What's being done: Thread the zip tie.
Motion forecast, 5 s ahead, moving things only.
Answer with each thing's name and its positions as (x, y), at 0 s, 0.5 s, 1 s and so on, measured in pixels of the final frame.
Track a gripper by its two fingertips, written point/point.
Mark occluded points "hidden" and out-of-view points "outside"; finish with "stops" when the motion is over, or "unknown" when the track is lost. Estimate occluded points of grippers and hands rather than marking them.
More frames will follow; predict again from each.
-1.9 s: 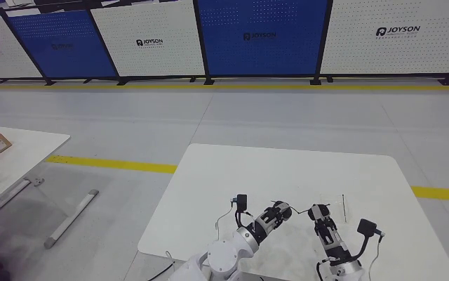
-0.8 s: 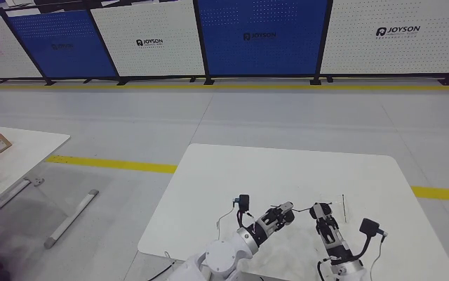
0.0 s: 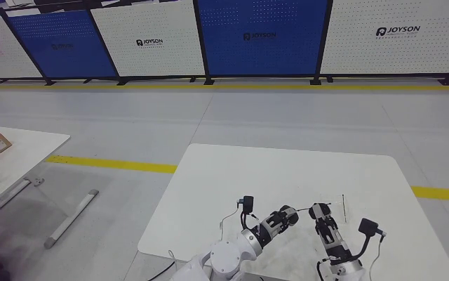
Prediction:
black zip tie: (284, 212) (285, 214) (285, 214) (284, 213) (284, 210) (284, 207) (285, 204) (282, 203) (283, 206) (285, 208) (287, 210)
black zip tie: (314, 207) (311, 208) (310, 209) (310, 208) (309, 204) (307, 198) (304, 192) (300, 192) (303, 195) (305, 196) (307, 200)
robot's left gripper: (296, 208)/(296, 208) (297, 209)/(297, 209) (298, 210)/(298, 210) (294, 213)/(297, 203) (294, 208)/(295, 207) (293, 206)/(293, 206) (288, 199)/(288, 199) (286, 199)/(286, 199) (287, 201)/(287, 201) (289, 202)/(290, 202) (292, 205)/(292, 205)
robot's right gripper: (313, 204)/(313, 204) (309, 205)/(309, 205) (307, 206)/(307, 206) (308, 205)/(308, 205) (309, 204)/(309, 204) (305, 204)/(307, 205) (314, 208)/(325, 213) (306, 211)/(335, 210) (299, 214)/(332, 209) (294, 217)/(327, 211) (292, 214)/(306, 209)

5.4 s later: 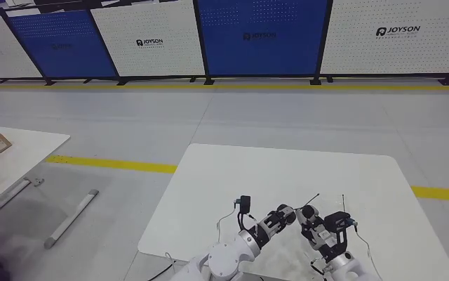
black zip tie: (288, 211) (288, 212) (288, 212) (288, 212) (286, 209) (285, 207) (283, 205) (281, 202) (275, 200) (269, 196) (254, 189)
black zip tie: (308, 202) (306, 205) (306, 206) (306, 206) (301, 208) (295, 211) (293, 208) (290, 206) (284, 202) (278, 198) (263, 190)
robot's left gripper: (293, 207)/(293, 206) (294, 209)/(294, 208) (295, 208)/(295, 208) (295, 207)/(295, 207) (294, 203)/(294, 203) (291, 200)/(291, 200) (292, 202)/(292, 202) (282, 196)/(282, 196) (279, 195)/(278, 195) (271, 191)/(271, 191) (255, 183)/(255, 183)
robot's right gripper: (293, 211)/(302, 208) (295, 209)/(298, 208) (295, 210)/(296, 210) (294, 211)/(294, 210) (293, 212)/(293, 212) (291, 213)/(291, 213) (289, 213)/(289, 213) (293, 211)/(315, 205) (307, 211)/(333, 206) (319, 207)/(343, 206) (358, 201)/(372, 209)

